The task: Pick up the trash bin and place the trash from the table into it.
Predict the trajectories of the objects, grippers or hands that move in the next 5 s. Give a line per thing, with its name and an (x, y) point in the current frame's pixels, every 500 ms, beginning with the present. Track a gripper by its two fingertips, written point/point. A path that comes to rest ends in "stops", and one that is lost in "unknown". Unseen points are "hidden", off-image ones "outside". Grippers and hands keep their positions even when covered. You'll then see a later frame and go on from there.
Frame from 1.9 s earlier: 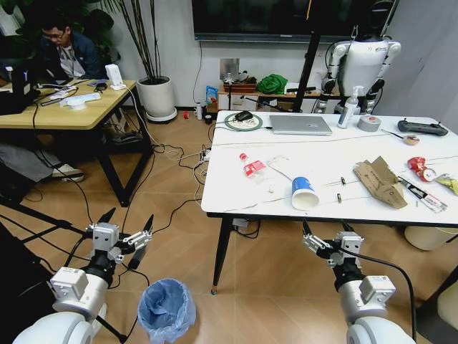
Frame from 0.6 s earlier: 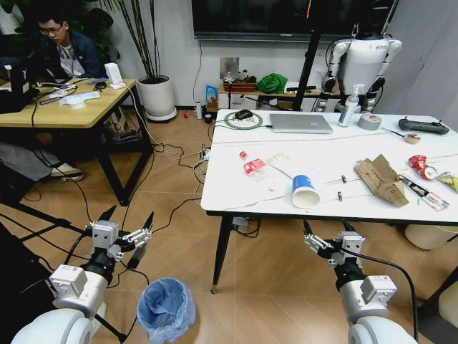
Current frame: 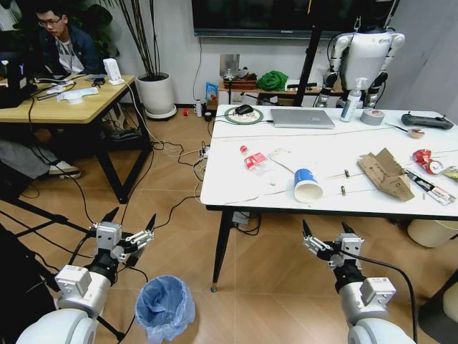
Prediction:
trash bin with blue liner: (165, 308) (164, 307) (163, 305) (162, 304) (161, 302) (159, 300) (159, 298) (157, 296) (156, 294) (154, 292) (153, 290)
blue and white paper cup: (307, 186) (309, 181) (311, 176) (313, 171) (315, 165) (318, 159) (320, 153) (323, 146) (326, 139) (329, 132) (332, 125)
clear plastic bottle with red label: (259, 166) (260, 160) (260, 155) (261, 150) (262, 145) (263, 140) (264, 134) (265, 128) (266, 121) (267, 115) (268, 108)

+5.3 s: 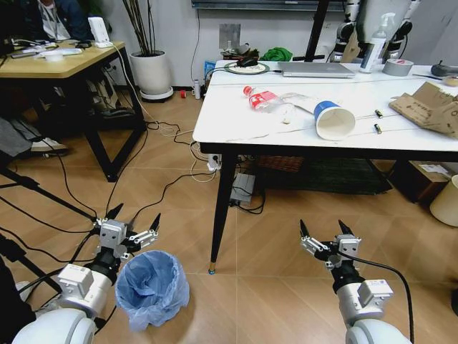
trash bin with blue liner: (152, 289) (151, 287) (149, 284) (148, 282) stops
blue and white paper cup: (333, 120) (337, 112) (341, 104) (345, 95) (348, 88) stops
clear plastic bottle with red label: (269, 104) (270, 96) (272, 88) (273, 81) (274, 75) stops
robot's left gripper: (124, 207)/(158, 215) (124, 207)/(158, 215) (124, 207)/(158, 216) (124, 208)/(158, 216) (120, 208)/(154, 215) (111, 222)/(143, 229) (93, 237)/(123, 241) (93, 252)/(121, 255) (95, 261)/(122, 264) (100, 265)/(126, 268) (110, 267)/(128, 269)
robot's right gripper: (336, 222)/(304, 223) (337, 223)/(304, 223) (339, 222)/(306, 223) (337, 222)/(304, 223) (341, 226)/(308, 225) (333, 233)/(303, 229) (328, 234)/(299, 230) (323, 239)/(295, 236) (319, 241)/(290, 239) stops

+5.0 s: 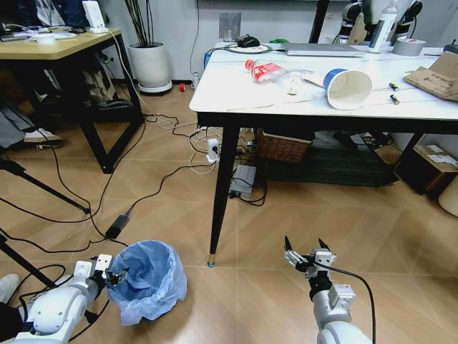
trash bin with blue liner: (147, 281) (150, 280) (156, 277) (172, 262) (187, 266) (202, 275) (215, 282) (222, 283) stops
robot's left gripper: (110, 267)/(128, 269) (119, 269)/(123, 269) (125, 267)/(125, 267) (138, 250)/(138, 250) (168, 242)/(168, 242) (176, 260)/(176, 260) (183, 252)/(183, 252) (185, 253)/(185, 253) (183, 265)/(183, 265) (190, 258)/(190, 258) (187, 258)/(187, 258)
robot's right gripper: (316, 240)/(288, 239) (319, 240)/(290, 238) (320, 239)/(291, 237) (336, 234)/(304, 233) (350, 232)/(316, 229) (361, 232)/(325, 230) (364, 234)/(327, 231) (358, 230)/(323, 228) (357, 233)/(322, 230) (359, 234)/(324, 232) (355, 232)/(320, 230)

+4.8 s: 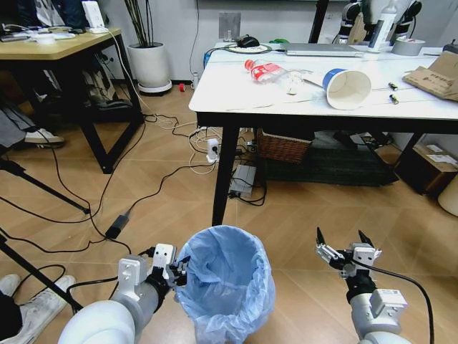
trash bin with blue liner: (225, 285) (222, 283) (221, 283) (220, 284) (219, 285) (216, 279) (214, 273) (217, 273) (212, 272) (208, 273) (208, 274)
blue and white paper cup: (347, 90) (344, 96) (340, 104) (337, 113) (333, 122) (330, 130) (326, 138) (323, 144) (321, 150) (318, 157) (316, 163)
clear plastic bottle with red label: (274, 76) (273, 81) (271, 89) (270, 97) (268, 105) (267, 112) (266, 119) (264, 125) (263, 132) (263, 138) (262, 143)
robot's left gripper: (189, 259)/(189, 259) (185, 255)/(185, 255) (184, 257)/(184, 257) (184, 258)/(184, 258) (183, 259)/(183, 259) (176, 256)/(177, 256) (176, 251)/(176, 251) (179, 251)/(179, 251) (174, 250)/(174, 250) (171, 251)/(171, 251) (170, 252)/(171, 252)
robot's right gripper: (356, 233)/(321, 231) (356, 231)/(320, 229) (353, 229)/(318, 227) (353, 228)/(318, 226) (353, 227)/(318, 225) (349, 228)/(315, 225) (351, 227)/(317, 225) (365, 225)/(327, 222) (368, 222)/(330, 218) (373, 218)/(334, 213) (380, 215)/(340, 209)

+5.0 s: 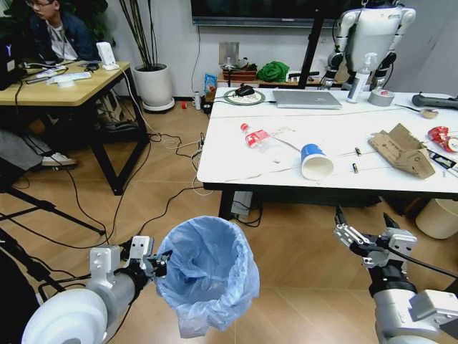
trash bin with blue liner: (208, 274) (207, 276) (207, 277) (208, 279) (210, 281) (212, 281) (212, 279) (212, 280) (213, 281) (211, 277) (216, 281)
blue and white paper cup: (316, 163) (313, 168) (311, 173) (310, 176) (309, 178) (309, 178) (308, 177) (288, 192) (256, 217) (227, 249) (221, 277)
clear plastic bottle with red label: (262, 143) (261, 148) (260, 153) (259, 155) stops
robot's left gripper: (170, 252)/(171, 252) (169, 253)/(169, 253) (171, 252)/(171, 252) (174, 257)/(174, 257) (176, 256)/(176, 256) (177, 255)/(177, 255) (177, 253)/(177, 253) (175, 252)/(175, 252) (180, 254)/(180, 254) (175, 253)/(175, 253) (181, 255)/(181, 255)
robot's right gripper: (380, 215)/(340, 209) (379, 214)/(340, 207) (365, 207)/(332, 203) (360, 191)/(329, 189) (346, 191)/(318, 189) (337, 182)/(316, 180) (322, 179)/(315, 179) (311, 176)/(311, 176) (273, 211)/(273, 211) (241, 242)/(241, 242) (252, 244)/(240, 249)

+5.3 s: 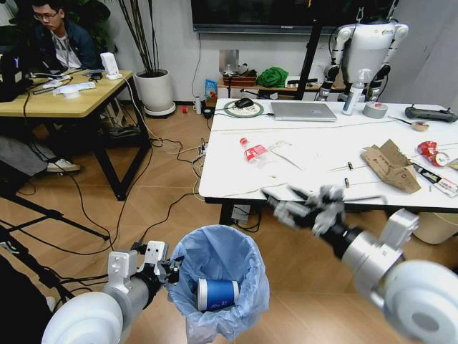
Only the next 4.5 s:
trash bin with blue liner: (218, 283) (217, 281) (215, 279) (213, 277) (212, 276) (210, 275) (207, 272) (202, 267) (200, 265) (198, 264)
blue and white paper cup: (218, 295) (217, 292) (215, 290) (213, 287) (212, 287) (211, 286) (208, 283) (203, 279) (200, 277) (200, 277)
clear plastic bottle with red label: (259, 158) (259, 158) (259, 158) (260, 157) (263, 156) (257, 151) (228, 172) (215, 205) (219, 226) (214, 244)
robot's left gripper: (182, 258)/(182, 258) (179, 256)/(179, 256) (179, 254)/(179, 254) (178, 251)/(178, 251) (176, 251)/(176, 251) (175, 251)/(175, 251) (172, 250)/(173, 250) (161, 246)/(161, 246) stops
robot's right gripper: (283, 193)/(263, 197) (299, 158)/(276, 153) (288, 165)/(266, 158) (282, 171)/(264, 165) (280, 170)/(269, 167) (289, 161)/(277, 158) (261, 189)/(248, 194) (253, 214)/(241, 224) (258, 225)/(247, 238) (260, 227)/(246, 245)

